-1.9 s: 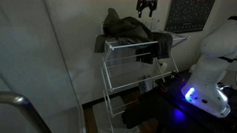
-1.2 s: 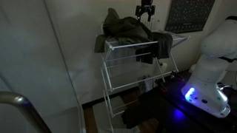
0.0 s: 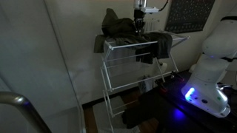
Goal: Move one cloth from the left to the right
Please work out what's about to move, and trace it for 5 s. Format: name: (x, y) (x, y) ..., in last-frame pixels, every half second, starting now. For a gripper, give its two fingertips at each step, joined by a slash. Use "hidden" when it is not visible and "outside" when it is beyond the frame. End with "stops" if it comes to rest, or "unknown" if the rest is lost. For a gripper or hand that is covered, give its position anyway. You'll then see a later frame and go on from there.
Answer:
olive green jacket: (120, 31) (117, 32) (117, 32) (119, 33) (117, 33) (115, 28) (112, 19) (109, 17) (104, 11) (113, 13) (124, 15)
gripper: (137, 35)/(137, 35) (130, 34)/(129, 34) (128, 30)/(127, 30) (133, 35)/(132, 35) (129, 34)/(128, 34) (122, 21)/(121, 21) outside outside outside outside outside

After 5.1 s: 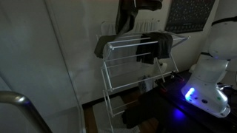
olive green jacket: (127, 16) (128, 19) (131, 21) (135, 20) (139, 18) (142, 17) (150, 16) (162, 16) (168, 15) (164, 16) (157, 17)

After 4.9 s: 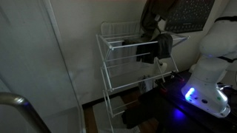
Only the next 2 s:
olive green jacket: (157, 16) (160, 19) (161, 22) (161, 26) (161, 29)
gripper: outside (166, 1)/(165, 2) (174, 2)/(170, 5) outside/(161, 5) outside

